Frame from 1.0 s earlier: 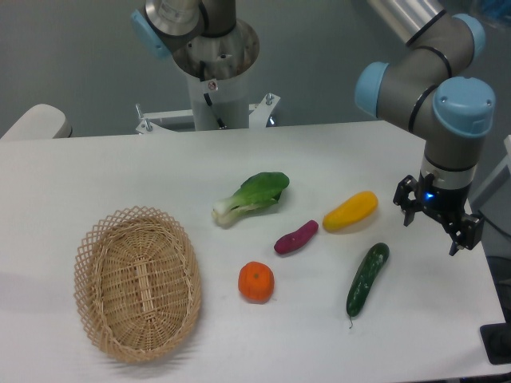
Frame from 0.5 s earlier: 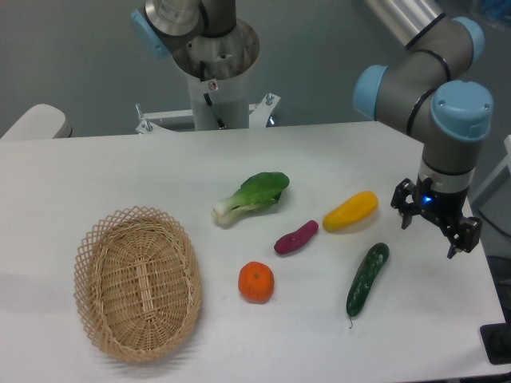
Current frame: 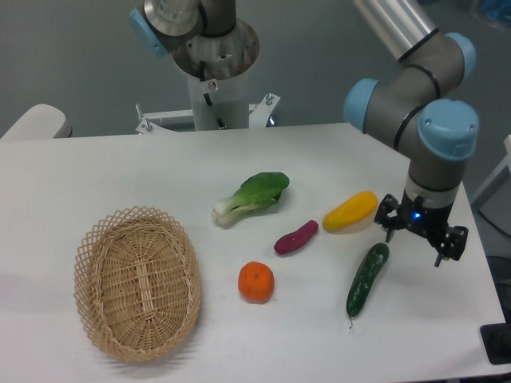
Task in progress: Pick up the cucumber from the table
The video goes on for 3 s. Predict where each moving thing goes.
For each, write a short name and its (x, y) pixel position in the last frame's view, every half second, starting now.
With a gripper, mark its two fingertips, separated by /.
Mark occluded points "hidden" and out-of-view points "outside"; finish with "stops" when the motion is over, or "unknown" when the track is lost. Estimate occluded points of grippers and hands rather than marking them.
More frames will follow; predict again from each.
dark green cucumber: (366, 278) (366, 278) (366, 278) (366, 278) (367, 279) (364, 278) (312, 269)
gripper: (437, 260)/(392, 238) (413, 281)/(367, 269) (397, 282)/(354, 268) (383, 285)/(343, 268) (368, 283)/(360, 279) (375, 284)/(369, 281) (318, 268)/(312, 265)

